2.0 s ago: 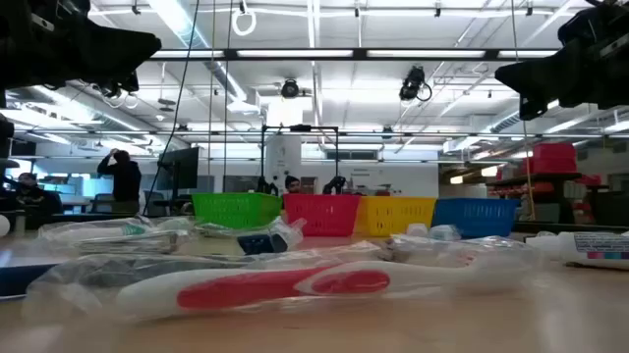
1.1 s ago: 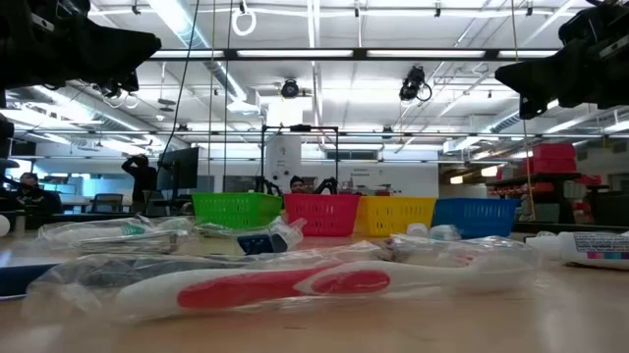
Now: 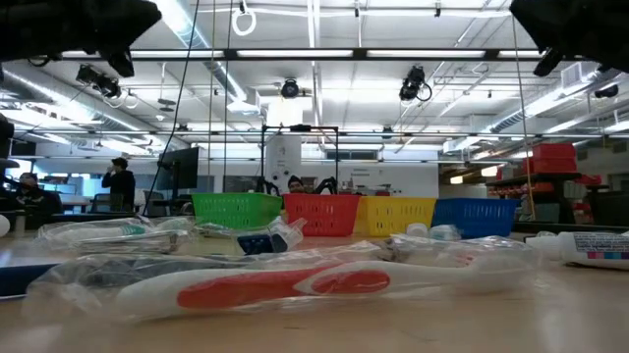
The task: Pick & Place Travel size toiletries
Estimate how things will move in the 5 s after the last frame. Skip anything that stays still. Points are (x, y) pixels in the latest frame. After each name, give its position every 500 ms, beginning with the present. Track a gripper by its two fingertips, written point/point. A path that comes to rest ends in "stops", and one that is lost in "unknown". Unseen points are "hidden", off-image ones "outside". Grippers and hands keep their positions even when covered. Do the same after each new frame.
wrapped green and white toothbrush: (116, 232) (116, 232) (116, 232) (116, 232) (112, 231) (107, 231) (161, 194) (229, 149) (241, 167) (239, 201) (239, 204)
robot's left gripper: (161, 12)/(157, 6) (180, 8)/outside (183, 99)/(182, 90) (175, 173)/(182, 165) (156, 225)/(168, 221) (151, 239)/(156, 239) (193, 180)/(194, 180) (263, 119)/(263, 119) (260, 163)/(260, 163) (252, 194)/(253, 194) (250, 201)/(252, 201)
robot's right gripper: (513, 2)/(512, 4) outside (404, 45)/(402, 52) (381, 119)/(382, 125) (381, 118)/(382, 125) (381, 118)/(382, 125) (381, 118)/(382, 125) (377, 110)/(379, 117) stops

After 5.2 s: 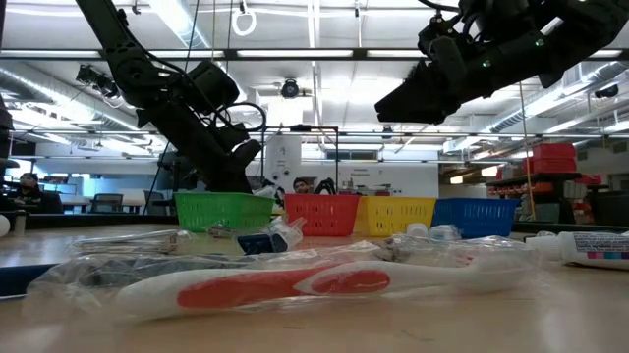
wrapped gray razor: (236, 231) (236, 231) (236, 231) (236, 231) (236, 231) (234, 232) (235, 215) (274, 163) (315, 160) hidden hidden
red plastic basket: (321, 215) (321, 215) (321, 215) (321, 215) (321, 215) (321, 215) (321, 215) (321, 215) (321, 215) (315, 215) (308, 215)
robot's left gripper: (250, 202)/(252, 202) (249, 204)/(254, 202) (248, 180)/(258, 177) (248, 158)/(245, 153) (239, 209)/(232, 211) (232, 234)/(222, 240) (216, 235)/(213, 235) (292, 145)/(293, 145) (306, 171)/(308, 172) (300, 202)/(302, 204) (300, 202)/(304, 205)

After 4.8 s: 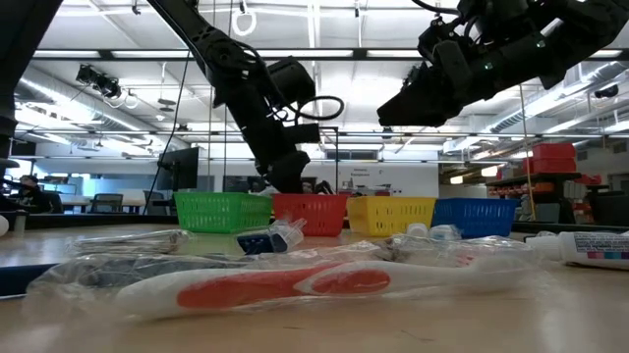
small white toothpaste tube: (419, 232) (419, 232) (419, 232) (419, 232) (419, 232) (419, 232) (419, 232) (419, 232) (423, 232) (410, 215) (364, 172)
toiletry in clear wrapper: (444, 234) (444, 234) (444, 234) (444, 234) (444, 234) (444, 234) (445, 234) (454, 235) (478, 236) (486, 236) (484, 236)
robot's left gripper: (299, 204)/(302, 206) (303, 190)/(307, 192) (261, 133)/(259, 134) (231, 84)/(231, 81) (212, 131)/(211, 126) (227, 119)/(227, 114) stops
robot's right gripper: (377, 114)/(379, 122) (379, 117)/(380, 125) (379, 118)/(382, 128) (381, 121)/(383, 131) (394, 103)/(383, 120) (386, 100)/(368, 111) (419, 217)/(395, 212) (439, 236)/(413, 230) (439, 258)/(415, 252) (426, 251)/(413, 248) (346, 180)/(342, 179)

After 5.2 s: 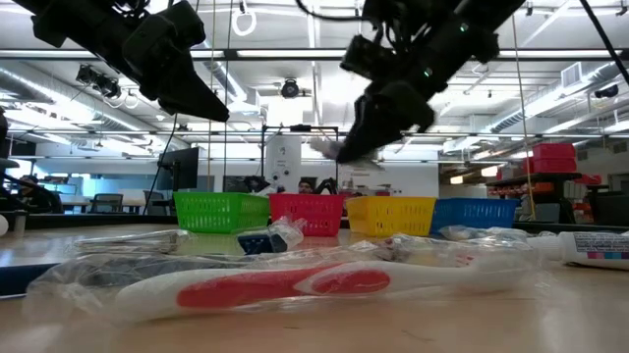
small white toothpaste tube: (346, 155) (370, 165) (383, 204) hidden hidden hidden hidden hidden hidden hidden hidden
robot's left gripper: (228, 118)/(228, 113) (230, 115)/(229, 110) (230, 115)/(230, 110) (229, 115)/(229, 110) (229, 115)/(229, 110) (238, 99)/(238, 91) (239, 97)/(238, 90) (239, 97)/(238, 91) stops
robot's right gripper: (338, 159)/(337, 157) (362, 174)/(368, 174) (371, 197)/(378, 198) (370, 198)/(381, 199) (369, 198)/(379, 199) (358, 143)/(366, 151) (441, 140)/(431, 156) (529, 159)/(497, 174) (591, 209)/(539, 208) (578, 253)/(527, 245) (557, 220)/(521, 217)

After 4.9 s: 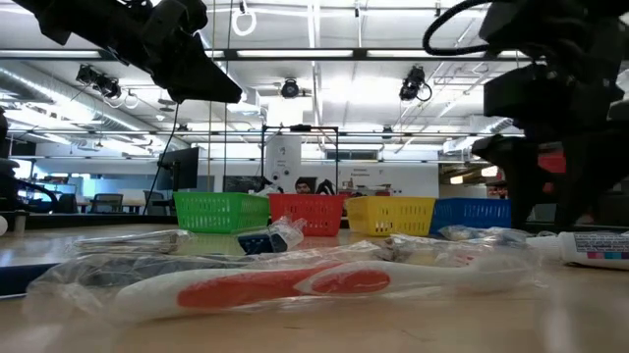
robot's left gripper: (240, 99)/(241, 94) (240, 99)/(241, 93) (240, 99)/(241, 94) (242, 95)/(243, 90) (245, 89)/(246, 83) (245, 89)/(246, 83) (245, 87)/(245, 78) (244, 100)/(243, 88) (267, 144)/(269, 128) (294, 193)/(307, 178) (282, 205)/(300, 193)
robot's right gripper: (559, 226)/(518, 223) (598, 237)/(592, 236) (601, 251)/(600, 249) (522, 185)/(522, 185) (445, 175)/(447, 175) (463, 214)/(465, 214) (440, 194)/(447, 193) (383, 146)/(388, 153) (383, 137)/(380, 145) (391, 148)/(386, 155) (388, 145)/(384, 152)

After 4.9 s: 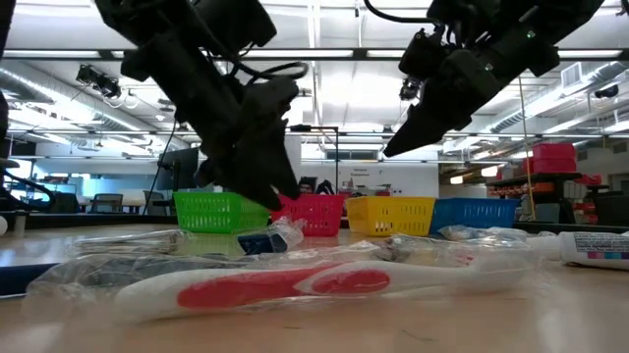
wrapped white toothbrush: (283, 233) (283, 233) (280, 234) (260, 230) (237, 194) (225, 118) (235, 168) (229, 177) (227, 191) (226, 199) (226, 199)
robot's left gripper: (281, 208)/(298, 197) (266, 214)/(288, 203) (270, 238)/(291, 230) (267, 242)/(275, 241) (251, 188)/(253, 188) (236, 118)/(238, 118) (244, 164)/(245, 164) (236, 174)/(238, 173) (226, 183)/(232, 182) (246, 132)/(250, 125) (221, 114)/(212, 98)
robot's right gripper: (389, 147)/(385, 153) (385, 141)/(381, 148) (381, 135)/(377, 143) (380, 135)/(377, 143) (383, 138)/(379, 146) (383, 139)/(379, 146) (383, 139)/(379, 146) (383, 138)/(380, 147) (390, 129)/(385, 143) (399, 148)/(392, 161) (388, 161)/(387, 169)

